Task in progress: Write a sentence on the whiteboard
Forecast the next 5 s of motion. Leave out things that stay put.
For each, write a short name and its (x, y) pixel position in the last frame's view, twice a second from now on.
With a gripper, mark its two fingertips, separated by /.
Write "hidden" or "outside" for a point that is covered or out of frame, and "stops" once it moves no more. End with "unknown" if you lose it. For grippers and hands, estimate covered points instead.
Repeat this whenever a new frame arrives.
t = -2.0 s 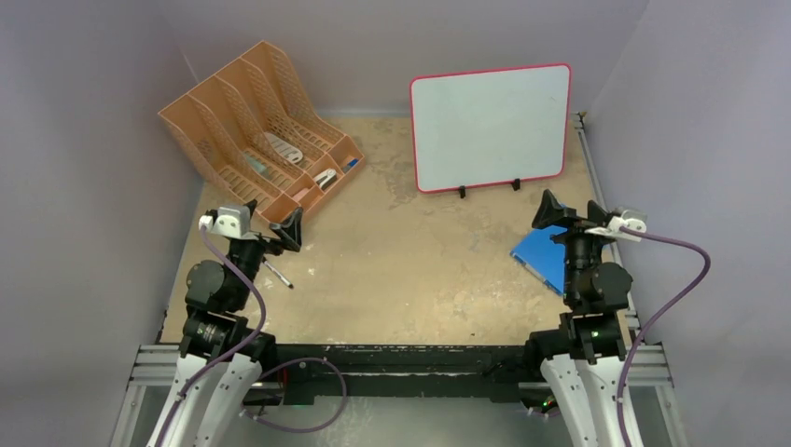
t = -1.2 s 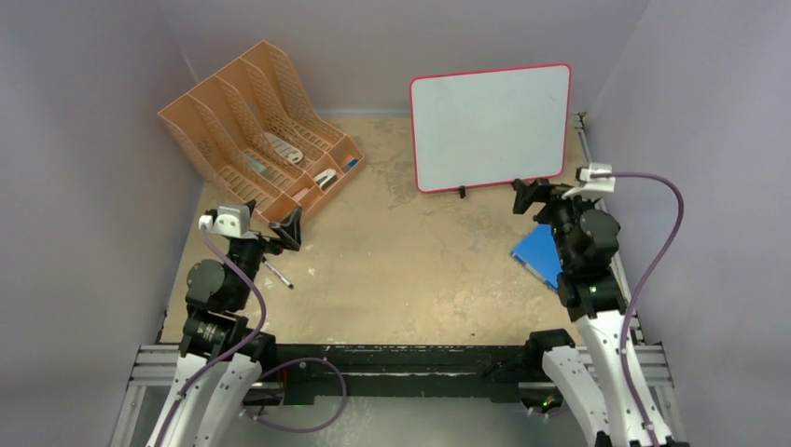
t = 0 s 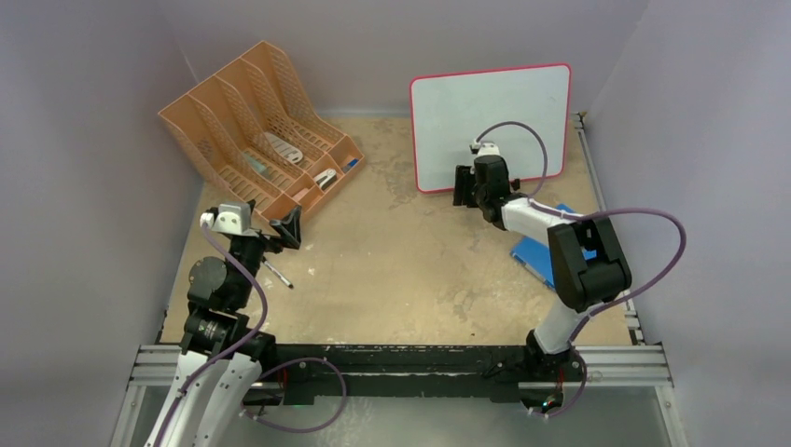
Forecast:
red-framed whiteboard: (491, 127) (491, 127) (492, 126) (477, 139) (434, 170) (409, 194) (429, 201) stops
robot's left gripper: (255, 199)/(298, 205) (254, 198)/(297, 204) (254, 198)/(297, 204) (253, 198)/(296, 204) (251, 199)/(295, 204) (248, 200)/(292, 204) (248, 202)/(291, 204) (254, 209)/(295, 204) (251, 246)/(286, 227) (245, 259)/(272, 235) (249, 266)/(265, 252)
robot's right gripper: (456, 192)/(476, 192) (459, 188)/(471, 187) (460, 189)/(464, 189) (444, 205)/(448, 204) (410, 241)/(414, 240) (392, 268)/(396, 267) (407, 273)/(411, 272) (399, 267)/(422, 264) (405, 256)/(437, 249) (414, 250)/(448, 241) (420, 243)/(455, 234)

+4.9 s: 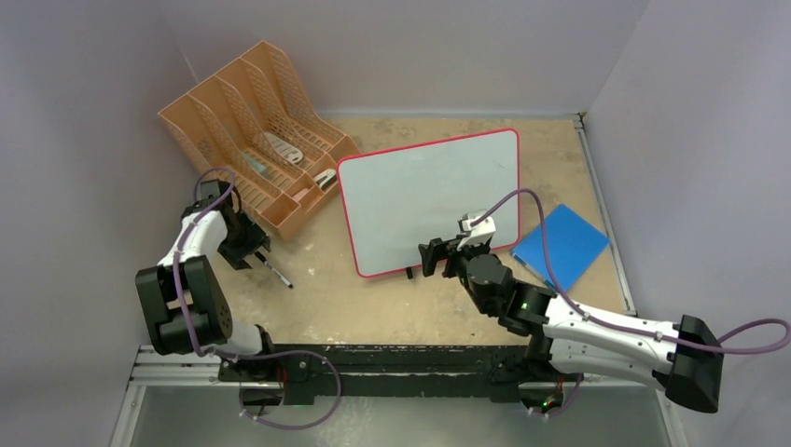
white marker: (276, 272) (276, 272) (276, 272) (274, 264) (289, 253) (310, 246) (324, 241) (327, 241) (328, 241) (337, 238) (352, 234)
black marker cap: (261, 257) (261, 257) (261, 257) (259, 248) (273, 237) (292, 232) (307, 227) (309, 227) (310, 227) (319, 227) (334, 226)
robot's left gripper: (250, 265)/(267, 250) (253, 266)/(265, 255) (260, 265)/(266, 259) (258, 255)/(261, 253) (273, 238)/(275, 235) (294, 233)/(296, 230) (310, 228)/(311, 225) (312, 228)/(313, 225) (313, 228)/(314, 225) (313, 230)/(314, 226) (304, 229)/(313, 209)
robot's right gripper: (420, 244)/(455, 234) (420, 242)/(455, 232) (419, 242)/(455, 232) (418, 243)/(453, 231) (392, 250)/(424, 230) (361, 269)/(389, 240) (338, 259)/(364, 231) (327, 253)/(344, 234) (325, 248)/(335, 236) (327, 242)/(329, 240) (341, 240)/(343, 237)

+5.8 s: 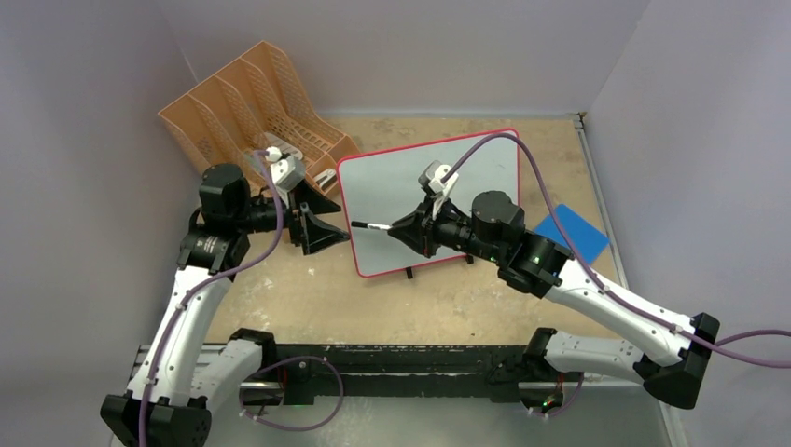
white marker: (377, 227) (376, 242) (378, 249) (379, 251) (401, 234) (439, 204) (456, 191) (460, 189) (455, 190) (447, 193) (427, 205)
black marker cap: (360, 225) (357, 242) (357, 249) (355, 252) (356, 250) hidden hidden hidden hidden (403, 307) (403, 307)
robot's left gripper: (341, 207)/(349, 233) (361, 229)/(360, 255) (365, 247)/(363, 255) (362, 254)/(362, 258) (363, 247)/(363, 251) (382, 272)/(382, 275) (411, 299)/(411, 303) (408, 303)/(409, 306) (407, 302)/(410, 312) (399, 273)/(414, 297) (360, 213)/(385, 233)
robot's right gripper: (389, 229)/(391, 226) (388, 244)/(389, 241) (387, 248)/(388, 244) (389, 249)/(389, 246) (415, 240)/(416, 236) (454, 202)/(457, 200) (466, 197)/(470, 196) (467, 196)/(470, 195) (461, 197)/(464, 196) (457, 199)/(460, 198) (433, 207)/(436, 205)

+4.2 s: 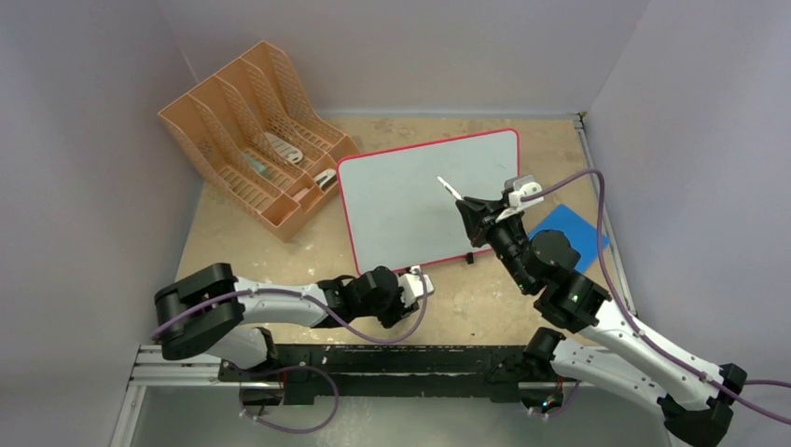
white marker: (452, 191) (443, 194) (417, 210) (408, 213) (399, 215) (392, 213) (387, 216) (380, 212) (373, 206) (368, 206) (365, 204)
robot's left gripper: (403, 299)/(409, 313) (382, 243)/(406, 269) (346, 198)/(373, 216) (320, 180)/(339, 188) (337, 187)/(344, 192) (345, 193)/(347, 197) (347, 197)/(347, 198) stops
robot's right gripper: (459, 198)/(462, 197) (450, 200)/(453, 199) (419, 218)/(422, 216) (413, 215)/(416, 214) (404, 218)/(407, 217) (398, 217)/(401, 215) (391, 221)/(394, 219) (384, 214)/(387, 213) (374, 208)/(378, 206) (370, 208)/(373, 206) (367, 206)/(370, 205)

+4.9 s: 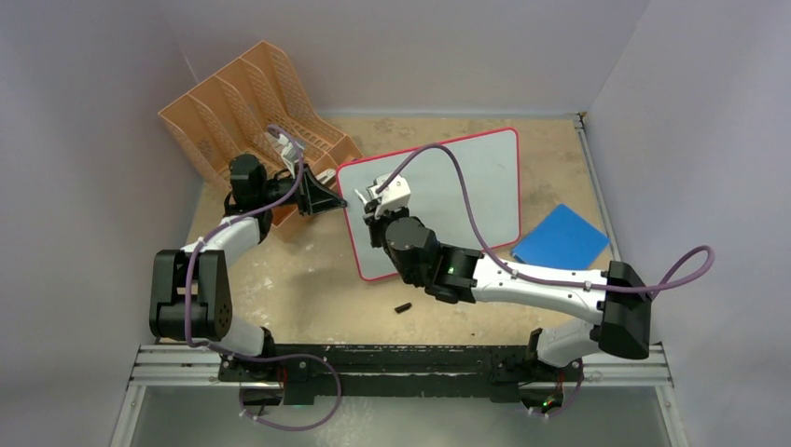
robot's right gripper: (367, 206)/(370, 205) (367, 208)/(370, 207) (371, 215)/(374, 213) (369, 210)/(372, 208) (361, 206)/(365, 205) (360, 206)/(363, 205) (361, 209)/(364, 208) (362, 212)/(365, 211) (362, 219)/(366, 218) (363, 224)/(366, 222) (364, 215)/(368, 214)

